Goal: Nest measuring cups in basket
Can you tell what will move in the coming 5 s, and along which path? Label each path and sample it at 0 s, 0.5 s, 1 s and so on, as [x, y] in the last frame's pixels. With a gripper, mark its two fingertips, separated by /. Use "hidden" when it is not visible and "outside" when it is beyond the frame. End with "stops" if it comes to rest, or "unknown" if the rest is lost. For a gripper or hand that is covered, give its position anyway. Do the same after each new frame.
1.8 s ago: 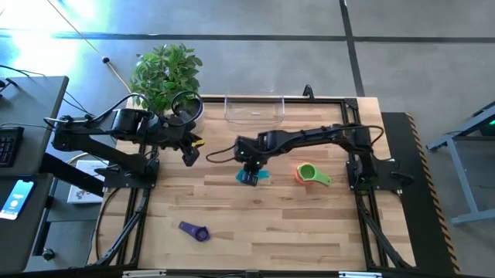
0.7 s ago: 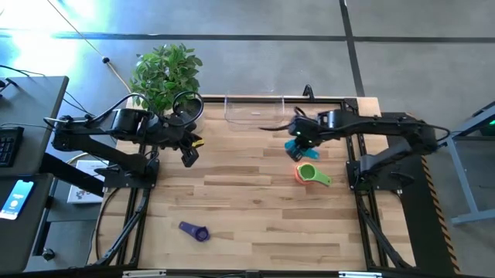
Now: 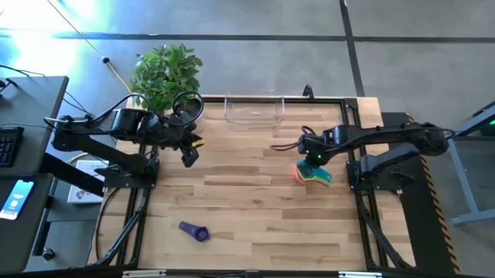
robot's left gripper: [201, 139]/[203, 142] [201, 139]/[203, 142] [202, 139]/[203, 142] [202, 139]/[204, 142] [202, 139]/[204, 142] [197, 157]/[199, 160] [193, 170]/[196, 174] [199, 186]/[201, 191] [197, 201]/[198, 207] [200, 210]/[201, 217] [200, 219]/[201, 226]
robot's right gripper: [310, 163]/[310, 163] [312, 166]/[312, 166] [311, 167]/[311, 167] [310, 167]/[311, 167] [312, 167]/[314, 165] [306, 159]/[309, 157] [300, 149]/[302, 147] [299, 149]/[302, 147] stops

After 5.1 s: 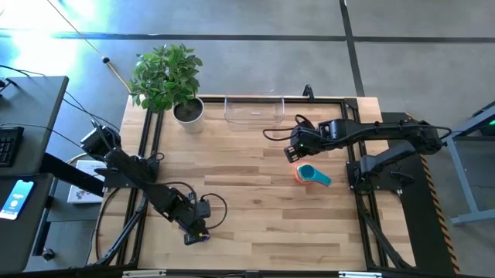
purple measuring cup: [195, 232] [195, 232] [195, 232] [200, 227] [222, 209] [232, 187] [234, 177] stops
robot's left gripper: [201, 220]/[201, 226] [203, 222]/[204, 229] [204, 222]/[205, 228] [209, 226]/[209, 226] [233, 208]/[233, 208] [240, 179]/[240, 179] [238, 167]/[239, 168] [238, 168]/[239, 168] [236, 166]/[240, 168] [237, 167]/[240, 169] [232, 160]/[235, 163]
robot's right gripper: [296, 149]/[299, 148] [296, 149]/[298, 147] [296, 148]/[298, 147] [296, 148]/[298, 147] [296, 148]/[298, 147] [296, 149]/[298, 148] [296, 150]/[298, 148] [296, 149]/[298, 147] [296, 149]/[298, 147] [290, 150]/[292, 148] [276, 156]/[278, 155]

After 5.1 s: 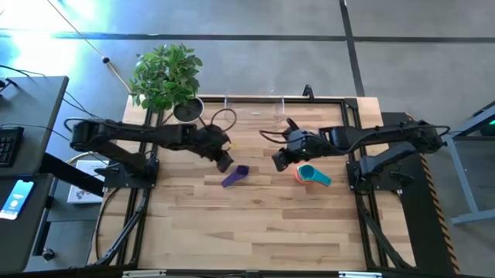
robot's left gripper: [231, 158]/[233, 161] [221, 152]/[223, 156] [213, 152]/[215, 156] [210, 153]/[211, 158] stops
robot's right gripper: [273, 157]/[275, 155] [256, 150]/[258, 149] [241, 144]/[243, 142] [243, 147]/[244, 146] [240, 168]/[242, 167] [243, 172]/[245, 172] [247, 173]/[250, 173] [248, 157]/[251, 155] [251, 156]/[255, 153] [251, 157]/[258, 155] [248, 168]/[255, 167]

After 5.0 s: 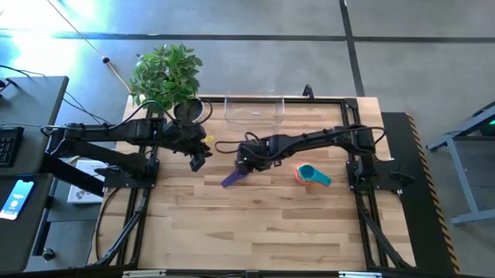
purple measuring cup: [236, 175] [236, 175] [236, 176] [237, 178] [242, 181] [259, 177] [288, 168] [310, 168] [316, 173] stops
robot's left gripper: [210, 149]/[212, 154] [210, 149]/[212, 154] [210, 149]/[212, 153] [210, 148]/[212, 153] [210, 148]/[212, 153] [210, 148]/[212, 153] [210, 147]/[212, 152] [209, 143]/[212, 146] [208, 139]/[212, 142] stops
robot's right gripper: [248, 168]/[255, 167] [244, 172]/[251, 171] [245, 170]/[251, 170] [247, 172]/[249, 172] [250, 172]/[250, 172] [259, 162]/[259, 162] [284, 154]/[284, 154] [300, 161]/[300, 160] [306, 163]/[306, 163] [305, 167]/[305, 167] [305, 167]/[304, 165]

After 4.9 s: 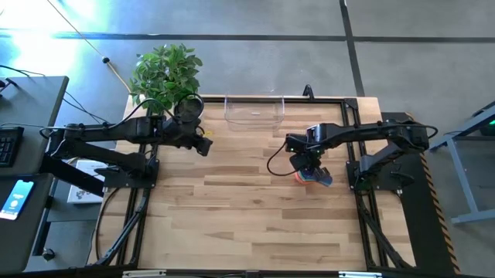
robot's left gripper: [208, 139]/[212, 142] [208, 139]/[212, 142] [205, 134]/[208, 138] [201, 137]/[203, 142] [191, 142]/[191, 147] [188, 145]/[189, 150] [191, 147]/[192, 153] [190, 146]/[192, 152] [190, 145]/[191, 150] [192, 152]/[192, 157] [195, 152]/[195, 158]
robot's right gripper: [305, 167]/[304, 165] [310, 157]/[310, 155] [312, 155]/[312, 152] [311, 153]/[313, 151] [299, 148]/[301, 146] [297, 148]/[300, 147] stops

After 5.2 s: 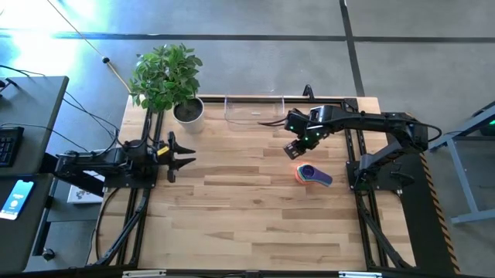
teal measuring cup: [313, 175] [313, 175] [313, 175] [313, 175] [313, 175] [313, 175] [313, 175] [311, 172] [308, 170] [306, 166] [304, 162]
purple measuring cup: [316, 175] [316, 175] [316, 175] [316, 175] [316, 175] [316, 175] [316, 175] [313, 172] [311, 170] [309, 166] [307, 162]
green measuring cup: [313, 174] [313, 174] [313, 174] [313, 174] [313, 174] [313, 174] [313, 174] [311, 172] [308, 170] [306, 166] [304, 162]
orange measuring cup: [311, 175] [311, 175] [311, 175] [311, 175] [311, 175] [311, 175] [311, 175] [309, 172] [306, 170] [304, 167] [302, 163]
robot's right gripper: [297, 152]/[302, 149] [306, 156]/[310, 151] [319, 156]/[322, 151] [329, 164]/[332, 159] [324, 170]/[327, 162] [321, 179]/[325, 166] [317, 182]/[322, 169] [316, 184]/[321, 172] [316, 181]/[318, 175] [311, 175]/[314, 170] [310, 173]/[313, 168]

